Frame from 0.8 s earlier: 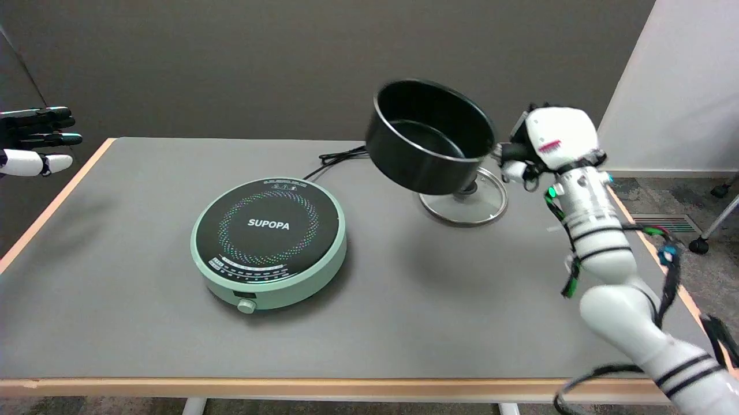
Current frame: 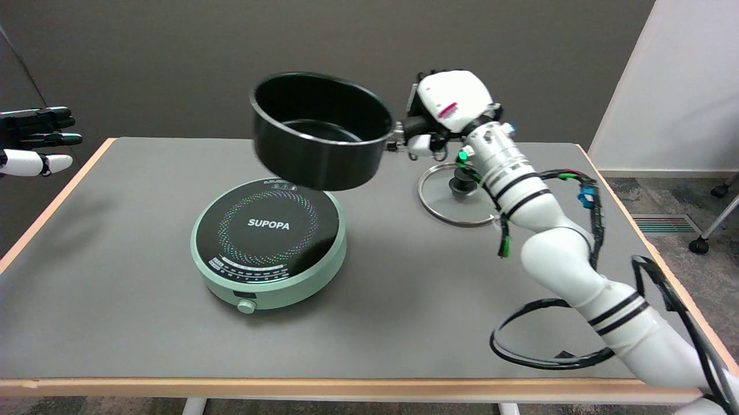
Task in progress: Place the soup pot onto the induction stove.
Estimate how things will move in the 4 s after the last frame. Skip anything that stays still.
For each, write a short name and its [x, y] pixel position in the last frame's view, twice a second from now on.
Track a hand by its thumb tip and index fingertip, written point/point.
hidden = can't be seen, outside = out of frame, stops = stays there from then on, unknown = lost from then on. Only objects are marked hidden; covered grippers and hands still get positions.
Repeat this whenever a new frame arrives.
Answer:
black soup pot: [326, 130] [254, 157] [212, 187] [212, 190] [228, 195] [247, 202] [266, 209] stops
right robot hand: [410, 142]/[417, 122] [349, 157]/[352, 134] [308, 180]/[312, 156] [303, 184]/[307, 161] [315, 190]/[318, 167] [330, 198]/[332, 175] [344, 206]/[346, 182] [345, 213]/[336, 151] [345, 219]/[328, 126]

